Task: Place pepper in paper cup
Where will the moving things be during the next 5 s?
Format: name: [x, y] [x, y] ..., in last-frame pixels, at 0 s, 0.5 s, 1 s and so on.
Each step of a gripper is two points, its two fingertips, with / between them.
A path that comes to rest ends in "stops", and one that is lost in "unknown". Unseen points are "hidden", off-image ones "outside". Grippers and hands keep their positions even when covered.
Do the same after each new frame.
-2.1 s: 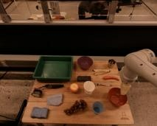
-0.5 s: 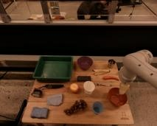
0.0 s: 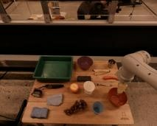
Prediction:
robot's right gripper: [119, 91]/[116, 75] [118, 89]/[114, 73] [116, 85]/[112, 68] [113, 83]/[108, 67] [110, 81]/[106, 66] [109, 81]/[105, 67] [108, 81]/[104, 67] [107, 81]/[104, 67] [106, 81]/[103, 67] [106, 81]/[103, 67] [108, 83]/[104, 69]

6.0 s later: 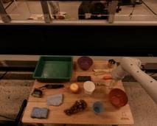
red chili pepper: [111, 78] [111, 78] [111, 78] [111, 78] [111, 79] [111, 79] [110, 80] [110, 80] [110, 81] stops
robot's right gripper: [110, 87]/[107, 73] [109, 86]/[106, 73] [109, 84]/[107, 71] [110, 81]/[108, 71] [108, 81]/[106, 71] [108, 79]/[106, 73] [109, 75]/[109, 74] [113, 73]/[113, 72] [112, 70]/[112, 69] [113, 73]/[113, 72] [112, 75]/[112, 74]

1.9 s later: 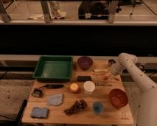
red chili pepper: [111, 78] [111, 79] [111, 79] [110, 80] [110, 80] [110, 81] [109, 81] [109, 82] [109, 82] stops
robot's right gripper: [109, 81]/[107, 71] [108, 80]/[106, 72] [109, 76]/[109, 75] [112, 73]/[112, 72] [112, 71]/[112, 70] [113, 71]/[113, 70] [112, 75]/[112, 74] [112, 75]/[112, 74] [110, 78]/[110, 77] [107, 80]/[107, 79] [104, 80]/[104, 79]

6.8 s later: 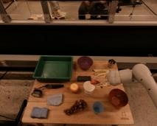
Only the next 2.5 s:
red chili pepper: [96, 83] [91, 83] [88, 83] [86, 84] stops
robot's right gripper: [95, 80]/[95, 79] [90, 80]/[90, 79] [86, 80]/[86, 78] [85, 81]/[85, 80] [87, 81]/[86, 80] [87, 82]/[86, 79]

